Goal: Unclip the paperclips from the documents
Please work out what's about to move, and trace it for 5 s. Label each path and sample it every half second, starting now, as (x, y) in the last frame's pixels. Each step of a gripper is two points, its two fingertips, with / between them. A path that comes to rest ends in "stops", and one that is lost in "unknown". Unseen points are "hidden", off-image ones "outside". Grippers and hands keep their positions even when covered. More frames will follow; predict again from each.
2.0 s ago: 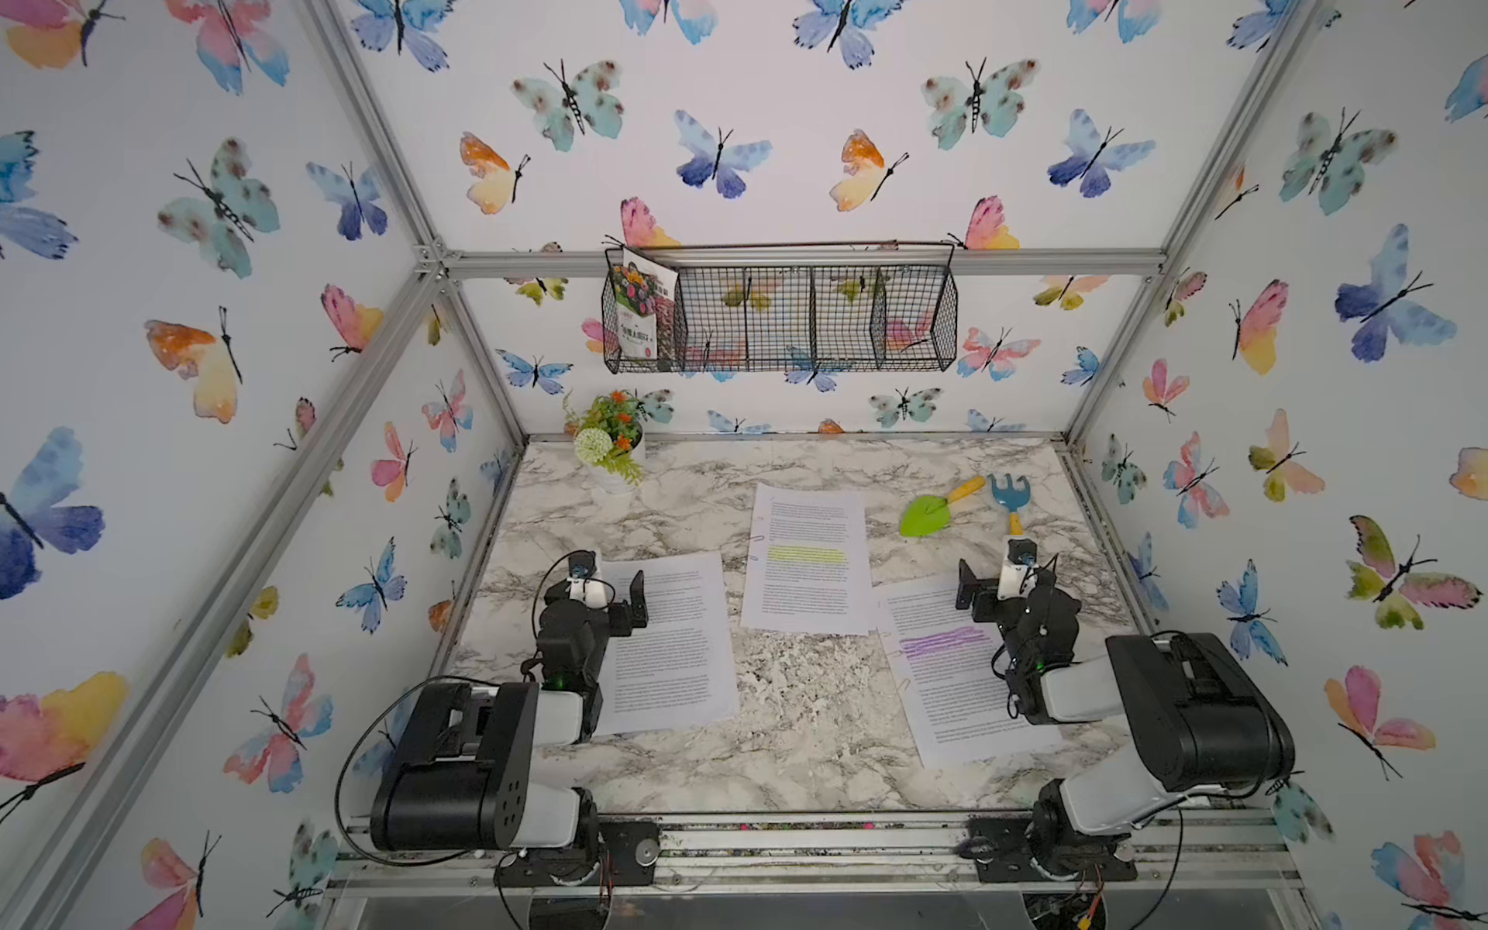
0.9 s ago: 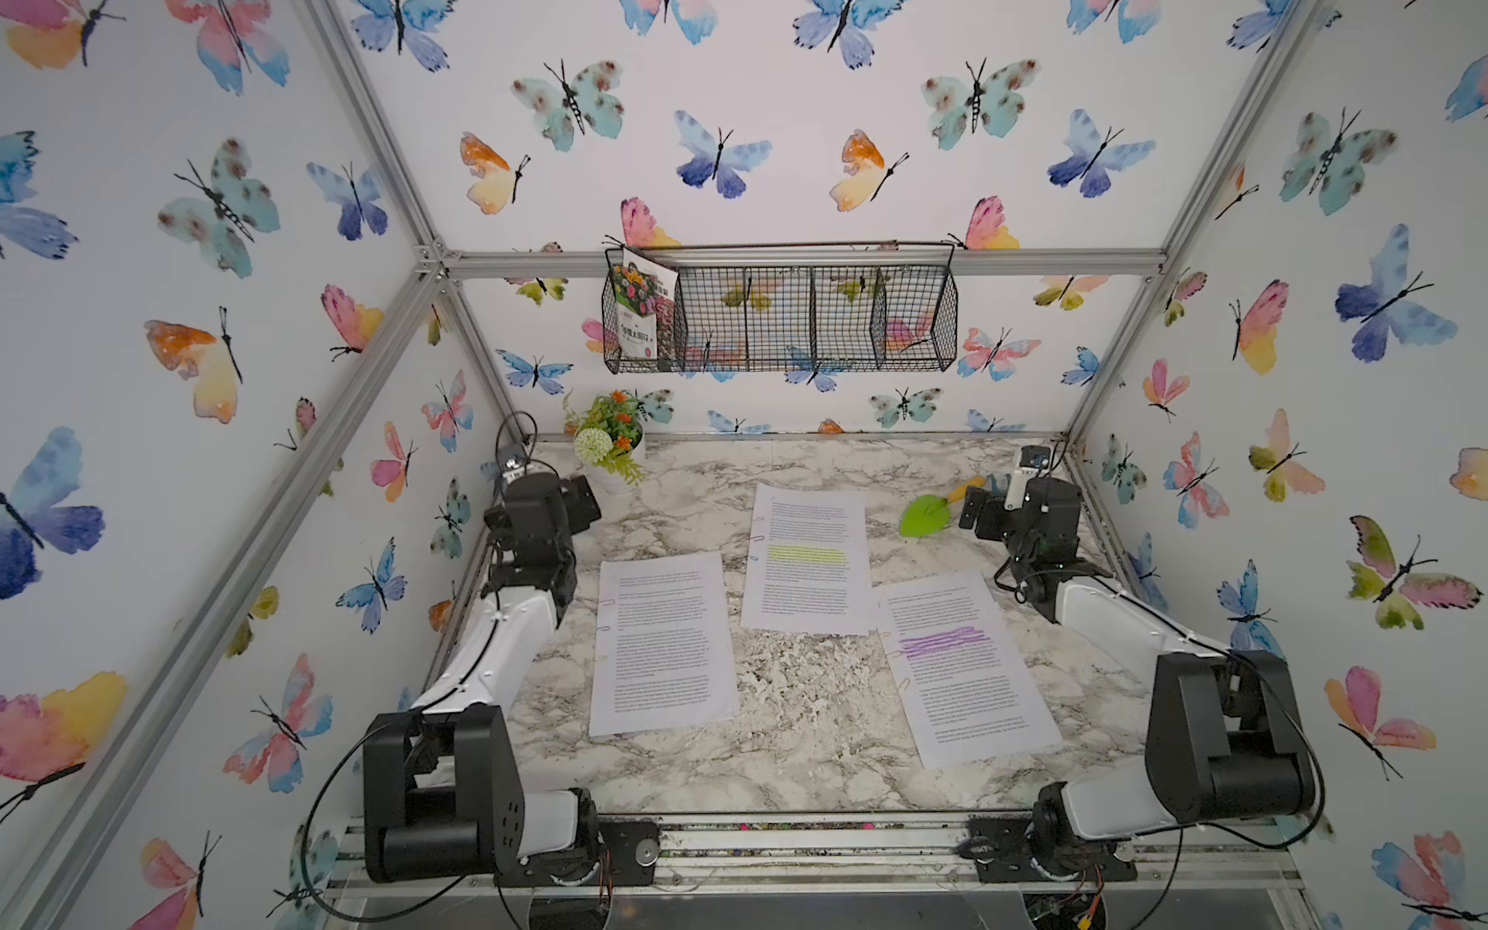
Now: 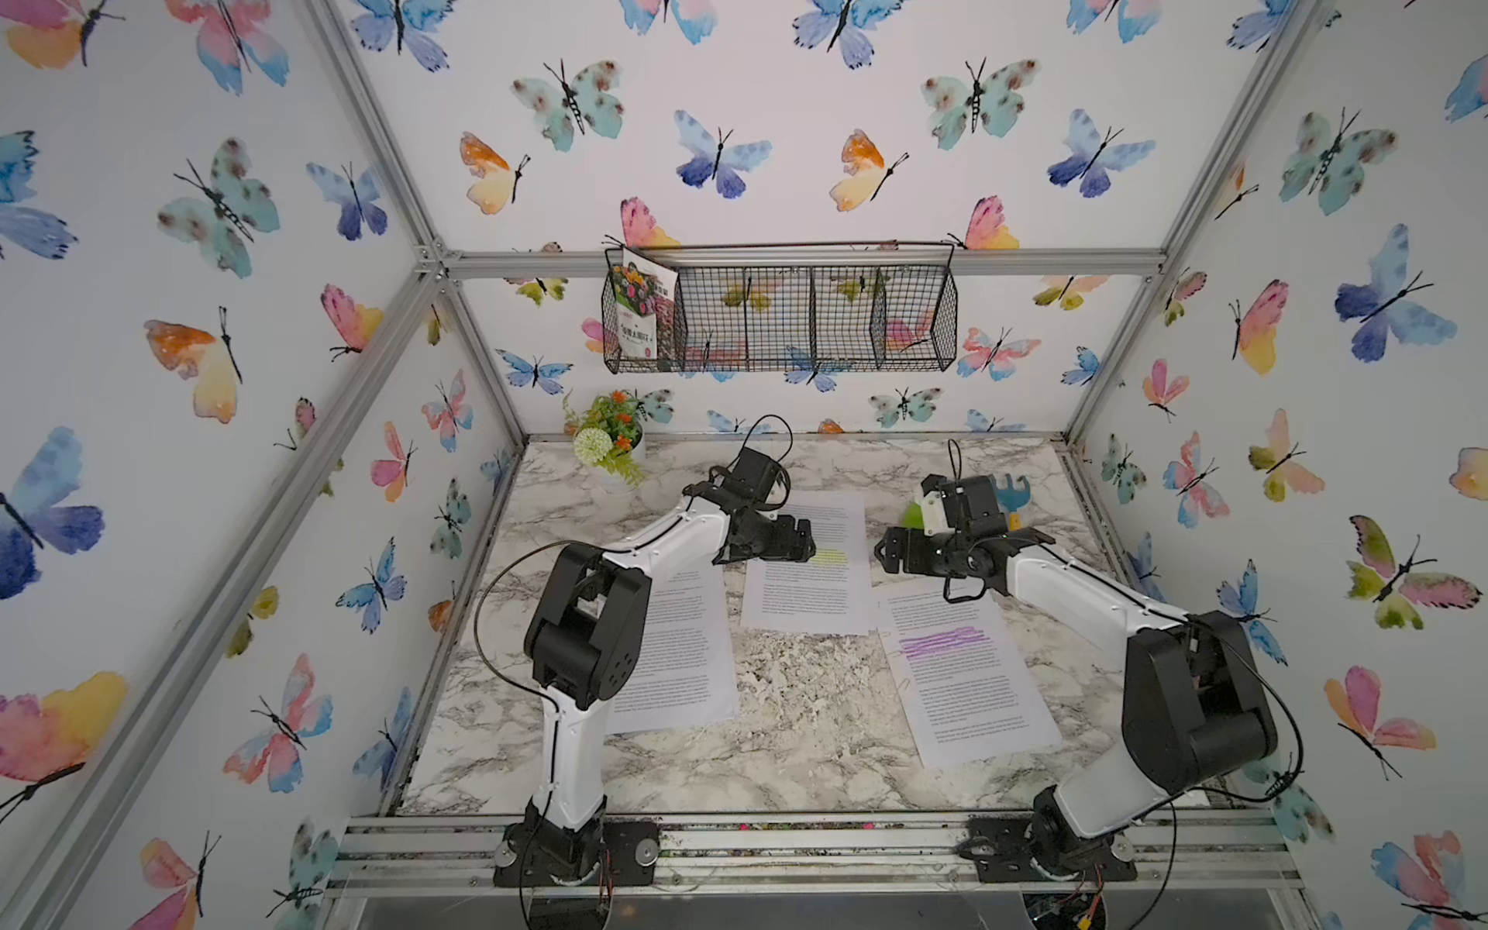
document with yellow highlight: (807, 558) (807, 558) (815, 561) (835, 570) (843, 574) (814, 525) (797, 535) (795, 532) (784, 502) (788, 498) (772, 505)
document with purple highlight: (960, 667) (960, 667) (964, 670) (974, 677) (980, 679) (932, 649) stops
pale paperclip: hidden hidden hidden hidden (786, 523) (779, 463) (774, 467) (774, 467) (770, 439) (777, 435) (774, 449)
blue paperclip: (756, 558) (756, 558) (763, 560) (780, 566) (785, 571) (777, 521) (770, 525) (770, 525) (763, 505) (767, 500) (753, 514)
robot's left gripper: (761, 548)/(808, 547) (736, 511)/(782, 504) (751, 534)/(796, 522) (781, 554)/(812, 537) (795, 560)/(797, 559) (786, 505)/(788, 505) (780, 507)/(782, 506) (778, 508)/(780, 508) (772, 485)/(775, 485) (780, 478)/(782, 478) (769, 490)/(771, 491)
robot's right gripper: (876, 551)/(923, 555) (865, 573)/(894, 578) (856, 576)/(874, 578) (851, 583)/(866, 585) (843, 582)/(863, 585) (828, 532)/(855, 518) (827, 547)/(851, 543) (871, 588)/(886, 587) (893, 579)/(905, 578) (858, 571)/(890, 563) (823, 554)/(835, 536)

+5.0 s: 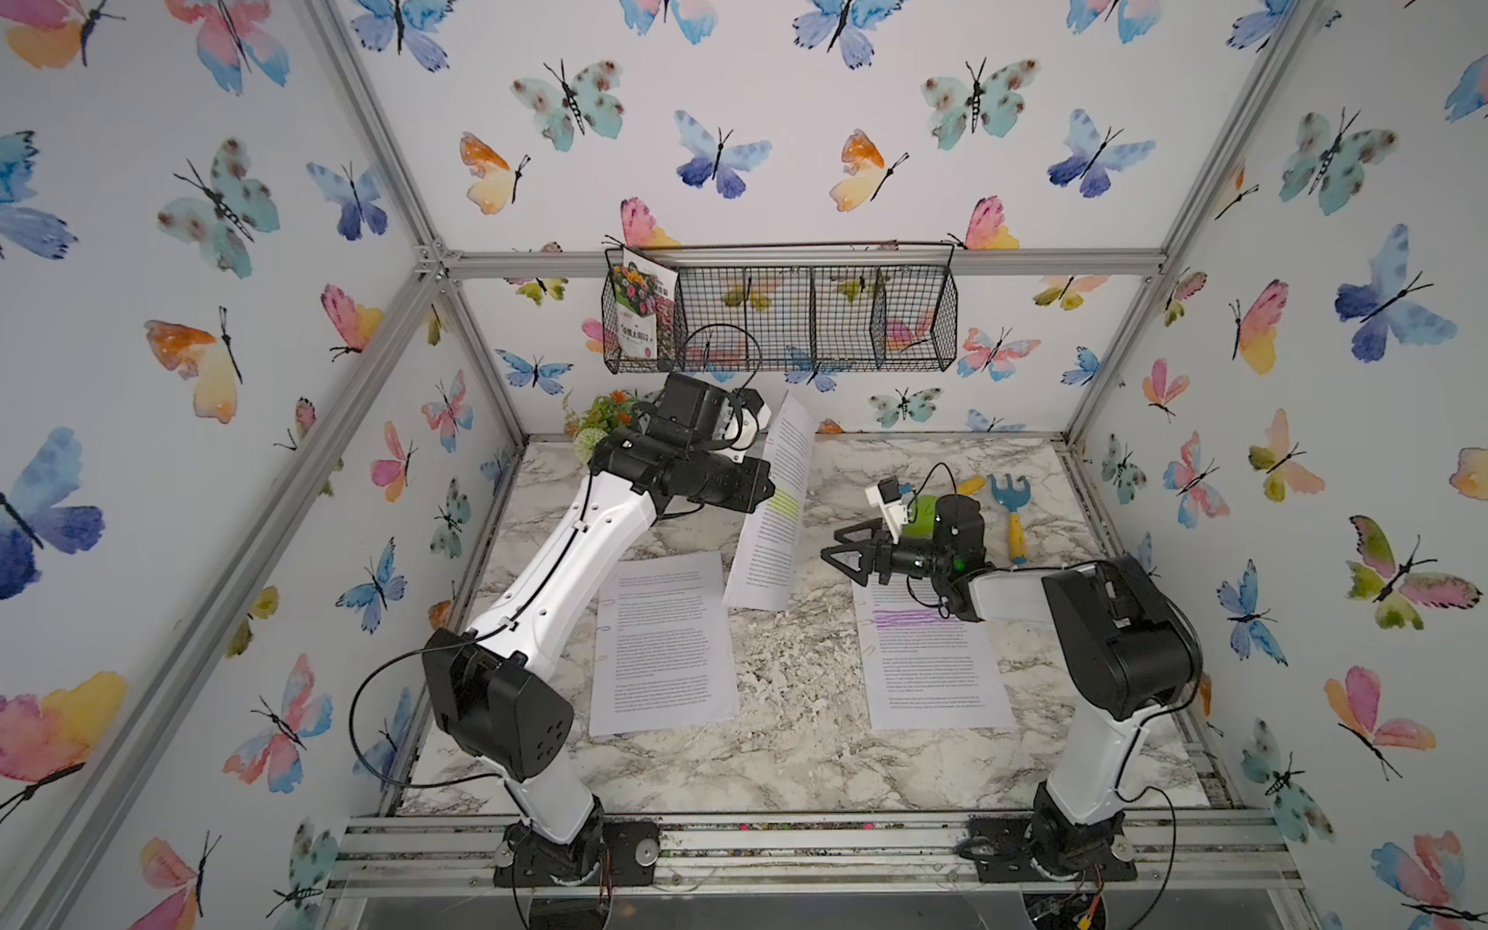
document with yellow highlight: (772, 505) (784, 516) (790, 519) (797, 522) (803, 530) (814, 531) (824, 524) (827, 527) (829, 535) (830, 543) (829, 551)
pale paperclip: (774, 449) (777, 458) (779, 459) (780, 460) (778, 465) (775, 460) (777, 456) (777, 462) (767, 470) (756, 478) (757, 486)
blue paperclip: (753, 514) (753, 528) (753, 529) (753, 530) (746, 534) (740, 533) (744, 530) (749, 536) (749, 545) (747, 552) (749, 560)
robot's left gripper: (769, 490)/(771, 491) (775, 500)/(777, 501) (803, 503)/(805, 503) (790, 504)/(792, 504) (782, 506)/(783, 506) (774, 503)/(776, 504) (777, 490)/(779, 491) (784, 494)/(786, 495) (775, 507)/(795, 514) (772, 500)/(792, 507) (767, 500)/(769, 500)
robot's right gripper: (822, 554)/(835, 536) (818, 529)/(817, 507) (822, 524)/(816, 508) (838, 527)/(829, 508) (854, 553)/(844, 529) (875, 558)/(861, 523) (875, 561)/(870, 517) (867, 531)/(868, 507) (860, 515)/(860, 513) (860, 524)/(860, 522) (859, 531)/(859, 529)

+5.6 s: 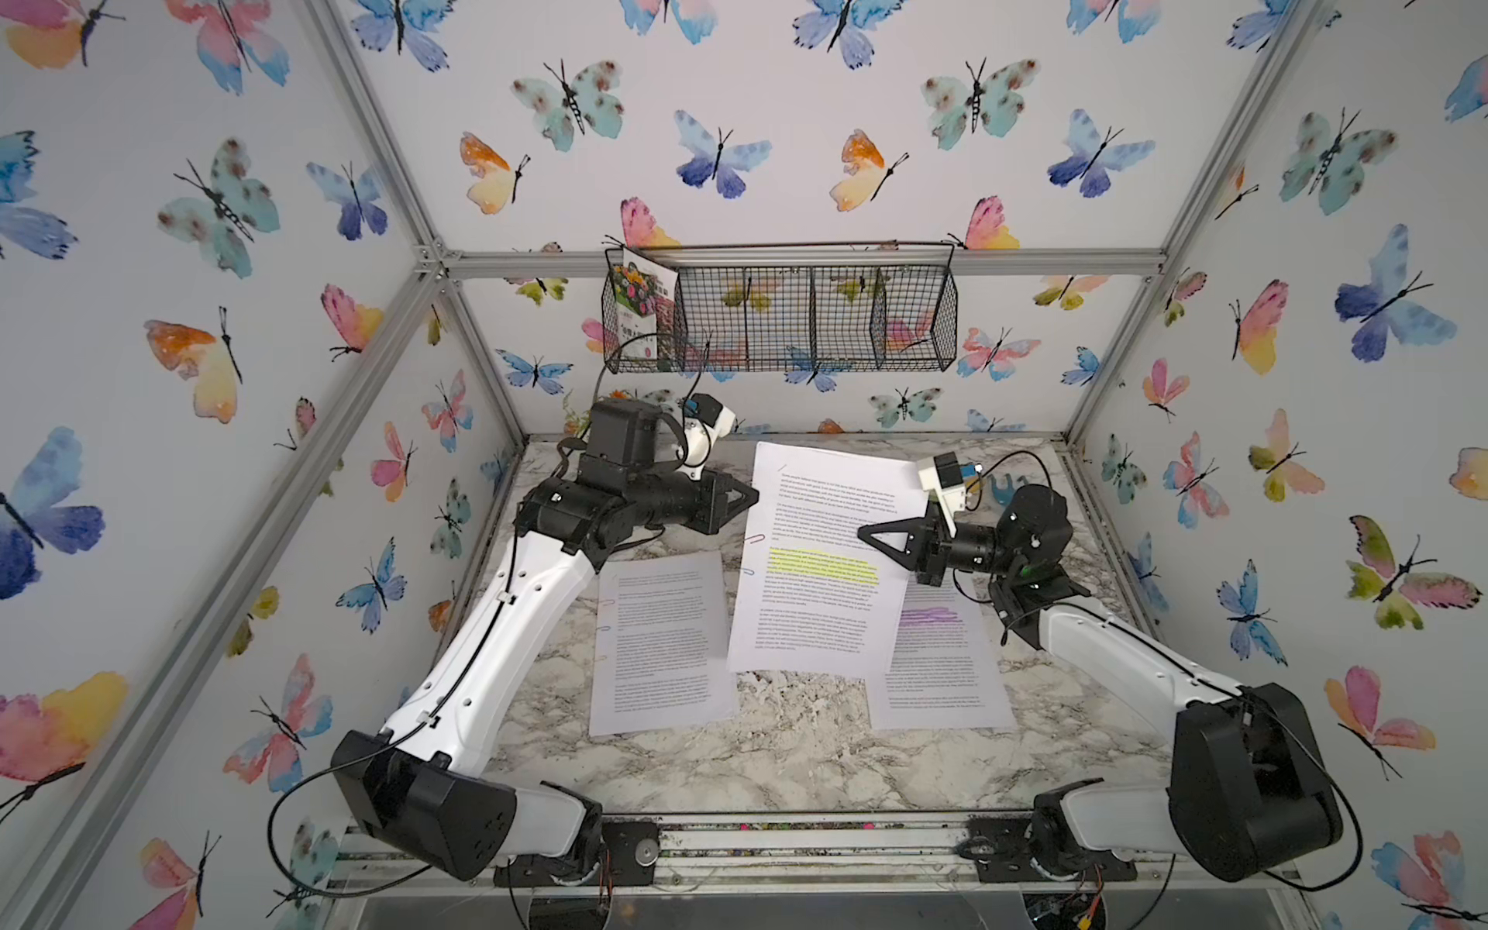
document with yellow highlight: (828, 560) (851, 537) (874, 514) (885, 506) (870, 518) (849, 521) (846, 520) (847, 520) (856, 521) (875, 509) (873, 512)
pale paperclip: (758, 495) (766, 572) (774, 649) (779, 697) stops
red paperclip: (756, 537) (790, 512) (824, 487) (839, 478) (813, 491) (779, 495) (773, 497) (764, 500) (752, 551) (753, 661) (756, 691)
blue paperclip: (751, 570) (787, 540) (823, 511) (839, 499) (815, 514) (780, 520) (774, 520) (774, 521) (788, 520) (821, 505) (817, 508)
robot's left gripper: (751, 494)/(753, 494) (733, 536)/(735, 537) (768, 679)/(770, 679) (764, 696)/(787, 699) (736, 589)/(776, 594) (734, 482)/(778, 508) (770, 496)/(774, 499) (767, 493)/(769, 494) (728, 513)/(729, 514) (746, 639)/(748, 639) (748, 712)/(766, 714)
robot's right gripper: (862, 530)/(862, 528) (870, 511)/(871, 509) (896, 469)/(898, 468) (897, 477)/(899, 477) (877, 498)/(878, 496) (870, 504)/(870, 502) (872, 505)/(872, 503) (871, 510)/(871, 508) (878, 508)/(878, 506) (881, 489)/(882, 488) (897, 485)/(899, 484)

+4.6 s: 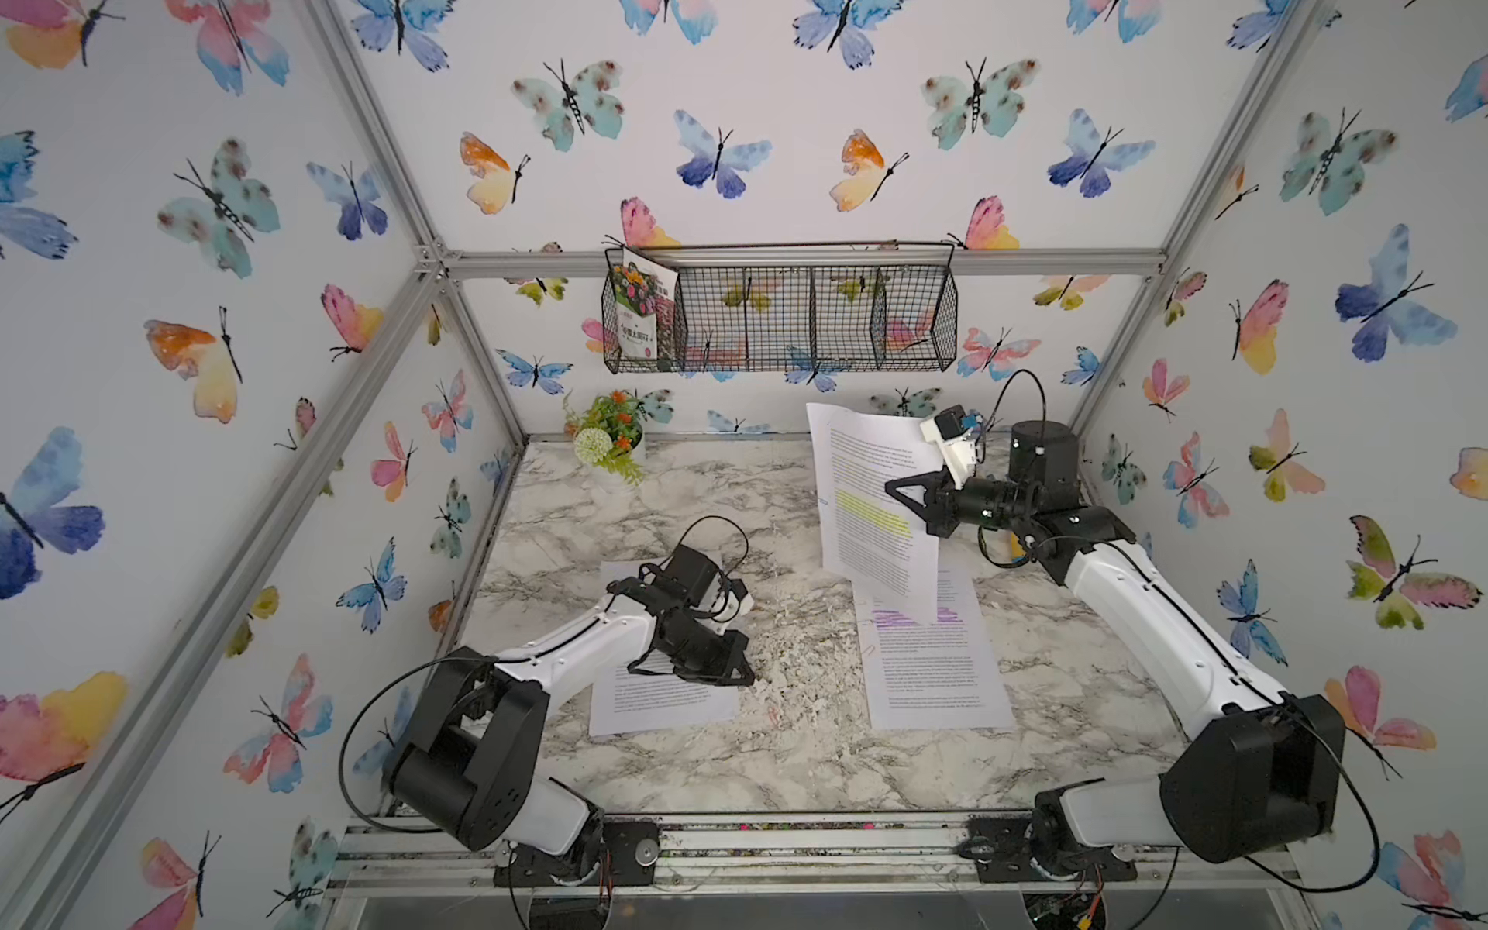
document with yellow highlight: (879, 507) (872, 514) (865, 521) (858, 528) stops
blue paperclip: (828, 502) (815, 510) (801, 518) (788, 525) (782, 522) stops
robot's left gripper: (749, 677)/(751, 677) (744, 710)/(769, 712) (748, 622)/(780, 634) (728, 508)/(779, 534) (751, 495)/(796, 518) (723, 487)/(774, 507) (756, 508)/(789, 530) (767, 513)/(785, 526) (767, 517)/(779, 524) (769, 518)/(770, 518) (737, 511)/(738, 512)

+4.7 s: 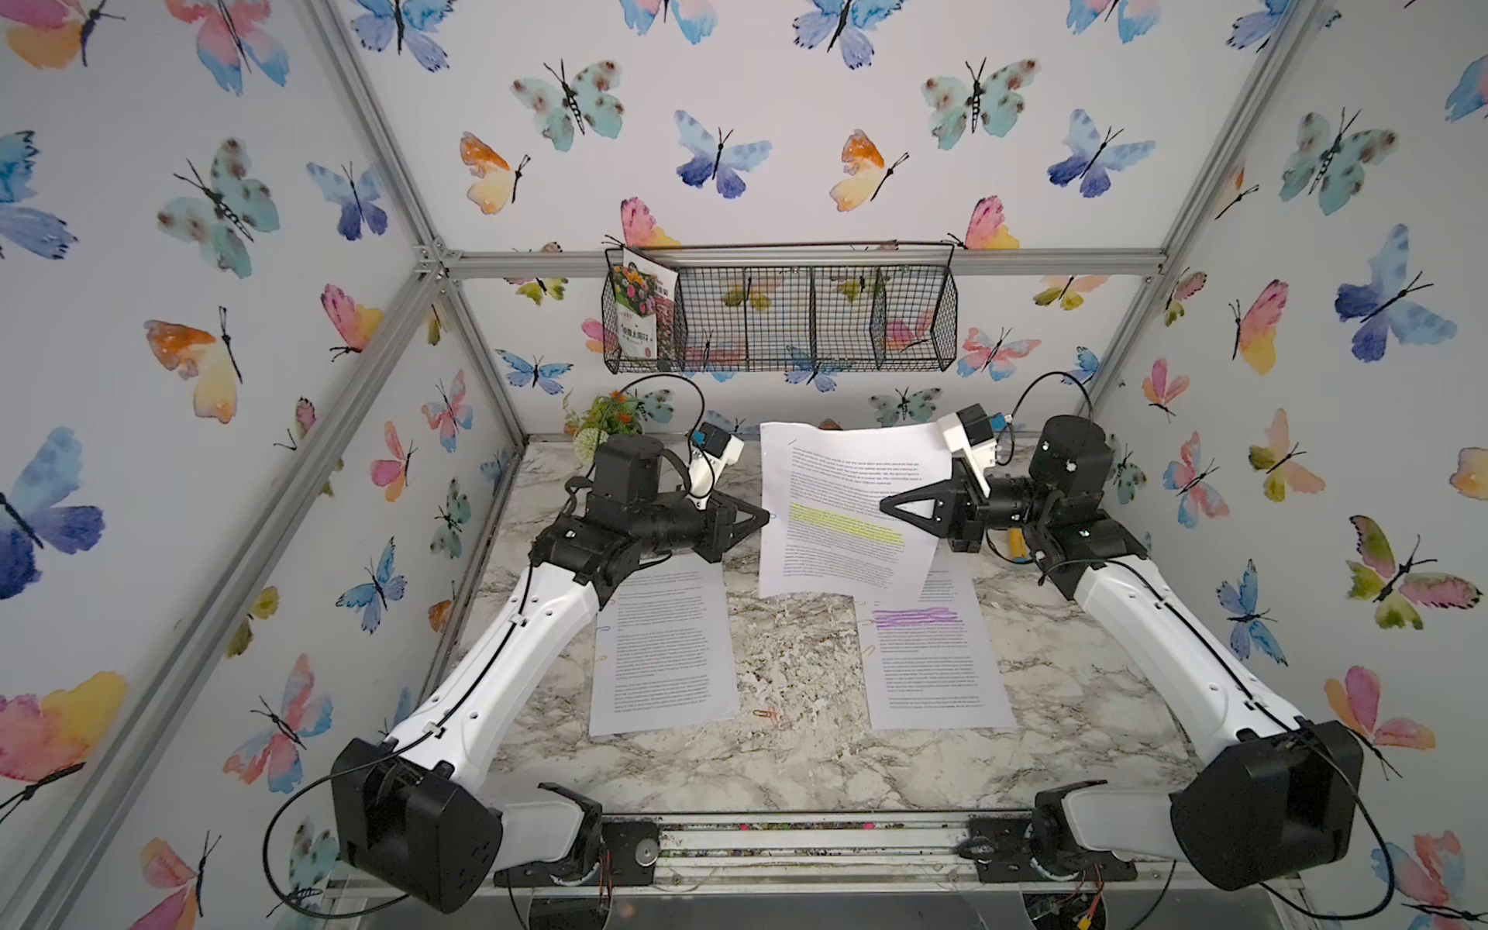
document with yellow highlight: (851, 516) (853, 523) (852, 528) (851, 526) (850, 521) (849, 518) (860, 514) (858, 505) (916, 484) (904, 500) (863, 507)
blue paperclip: (770, 516) (775, 524) (775, 531) (774, 530) (772, 525) (769, 521) (746, 514) (753, 623) (779, 691) stops
robot's left gripper: (761, 514)/(763, 514) (732, 521)/(734, 521) (735, 518)/(771, 537) (758, 518)/(781, 532) (775, 514)/(783, 518) (776, 520)/(778, 520) (742, 515)/(744, 516) (747, 618)/(749, 618) (778, 685)/(779, 685) (774, 680)/(792, 687) (754, 597)/(774, 601)
robot's right gripper: (884, 503)/(883, 501) (883, 505)/(883, 502) (883, 509)/(882, 507) (883, 507)/(882, 505) (882, 499)/(881, 497) (881, 497)/(881, 495) (882, 497)/(882, 495) (884, 483)/(885, 481) (913, 464)/(914, 464) (909, 479)/(911, 479) (886, 468)/(887, 468)

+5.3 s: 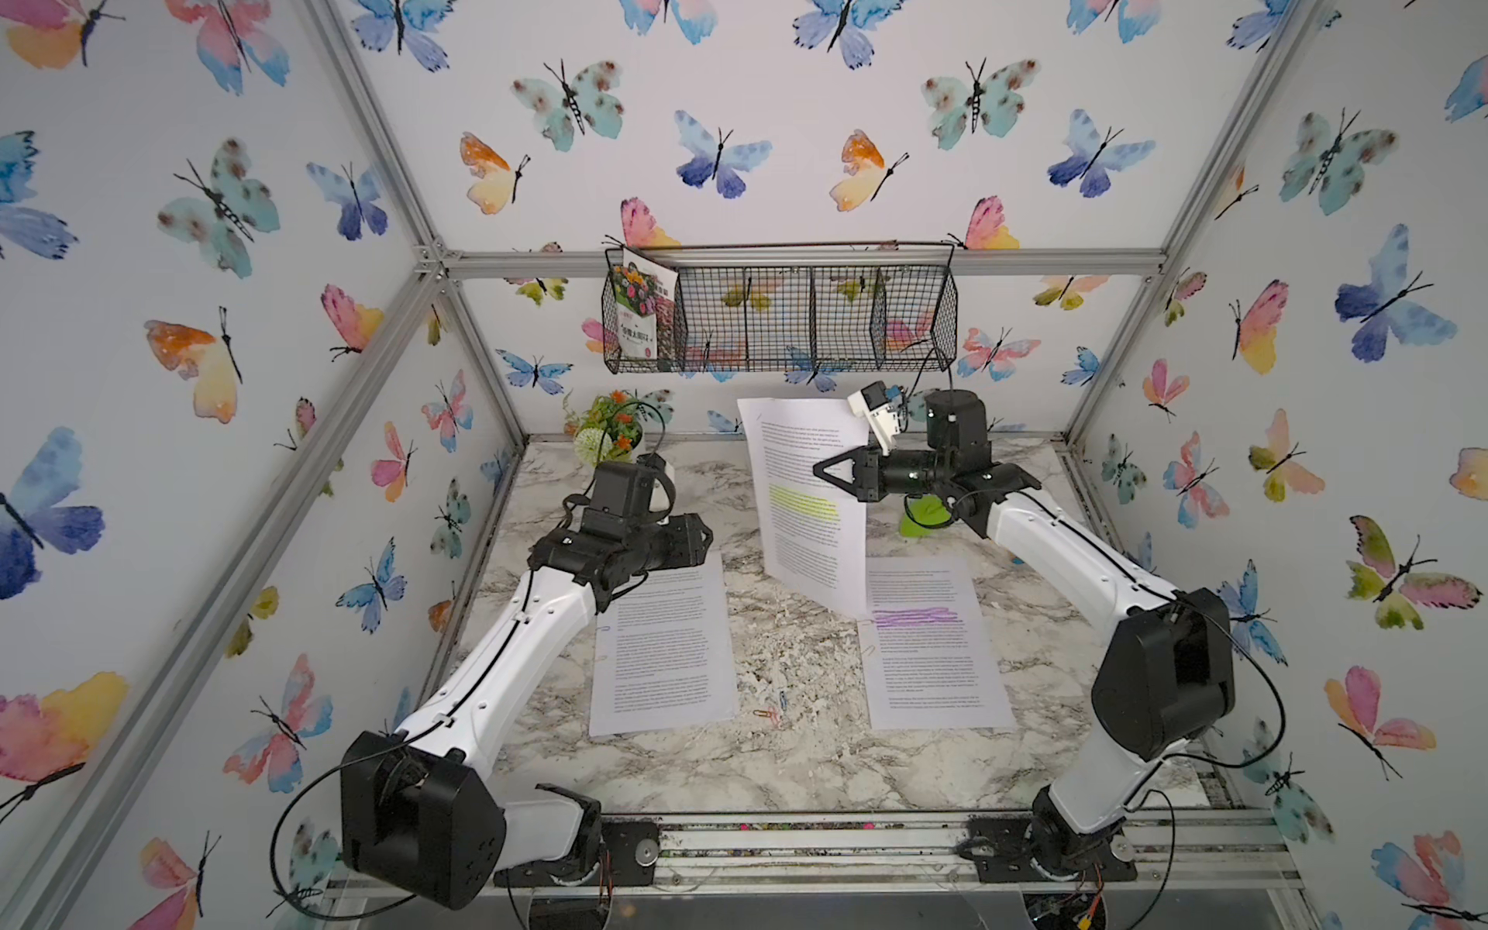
document with purple highlight: (928, 642) (928, 642) (928, 642) (928, 642) (928, 642) (928, 642) (929, 642) (932, 644) (921, 616) (890, 572) (846, 521)
robot's left gripper: (679, 541)/(713, 538) (669, 534)/(703, 527) (671, 530)/(705, 522) (735, 514)/(779, 510) (816, 551)/(859, 556) (833, 562)/(874, 569) (849, 567)/(885, 574) (874, 593)/(887, 594) (883, 582)/(885, 582) (883, 518)/(885, 519) (838, 481)/(841, 482)
robot's right gripper: (817, 469)/(818, 468) (806, 482)/(808, 483) (827, 439)/(855, 443) (909, 475)/(954, 481) (931, 569)/(978, 580) (937, 599)/(959, 607) (938, 598)/(950, 604) (935, 597)/(947, 602) (929, 592)/(947, 599) (916, 517)/(936, 515) (908, 491)/(923, 473)

